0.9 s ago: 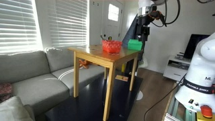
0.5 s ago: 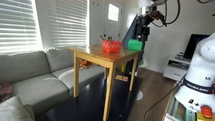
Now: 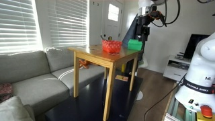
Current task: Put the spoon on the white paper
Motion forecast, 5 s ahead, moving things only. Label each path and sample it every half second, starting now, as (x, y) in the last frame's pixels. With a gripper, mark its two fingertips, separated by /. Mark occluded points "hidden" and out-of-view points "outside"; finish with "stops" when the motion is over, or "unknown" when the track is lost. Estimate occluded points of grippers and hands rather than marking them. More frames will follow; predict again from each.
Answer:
metal spoon: (106, 41) (106, 41) (106, 41) (106, 41) (106, 41) (106, 41) (106, 41) (106, 41) (106, 41) (107, 41) (110, 34)
gripper: (146, 41)/(140, 41) (146, 41)/(140, 41) (145, 41)/(140, 41) (137, 33)/(131, 33) (125, 31)/(119, 30) (118, 35)/(112, 35) (115, 39)/(108, 39) (112, 42)/(108, 42) (111, 43)/(108, 43) (110, 44)/(109, 44) (111, 37)/(111, 37)

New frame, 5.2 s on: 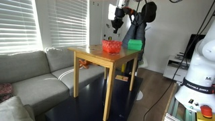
metal spoon: (112, 30) (119, 25) (121, 23) (121, 25) (118, 34) (115, 41) hidden hidden hidden hidden hidden
gripper: (115, 33)/(115, 33) (125, 25)/(124, 25) (124, 26)/(124, 26) (124, 27)/(124, 27) (122, 36)/(121, 36) (118, 41)/(118, 41) (116, 44)/(116, 44) (115, 47)/(114, 47) (115, 48)/(114, 48) (114, 44)/(112, 45) (116, 31)/(111, 31)

